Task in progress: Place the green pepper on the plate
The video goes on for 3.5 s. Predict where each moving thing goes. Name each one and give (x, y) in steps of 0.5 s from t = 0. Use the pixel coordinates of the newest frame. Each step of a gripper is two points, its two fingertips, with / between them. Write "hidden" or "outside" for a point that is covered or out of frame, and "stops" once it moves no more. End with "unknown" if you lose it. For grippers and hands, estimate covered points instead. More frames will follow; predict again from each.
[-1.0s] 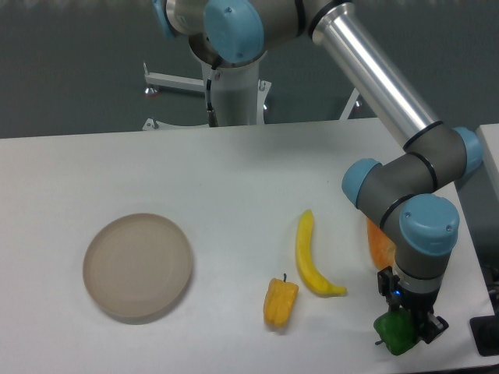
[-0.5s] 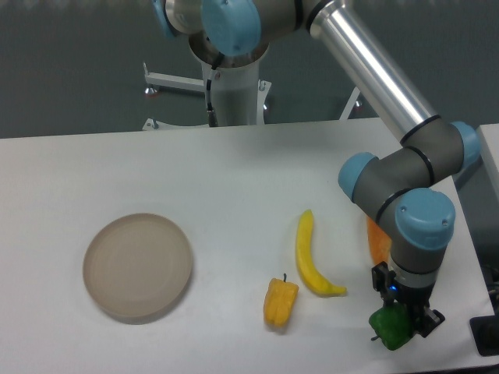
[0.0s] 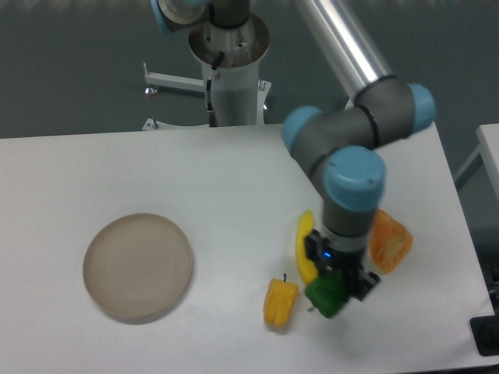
green pepper: (328, 293) (221, 264) (156, 260) (133, 261) (129, 265) stops
gripper: (340, 290)/(331, 283) (235, 260)/(226, 255) (161, 255)/(152, 251) (140, 258)/(132, 253) (139, 263)/(130, 258) (151, 268)/(119, 248) (152, 267)/(117, 245) (157, 263)/(122, 242)

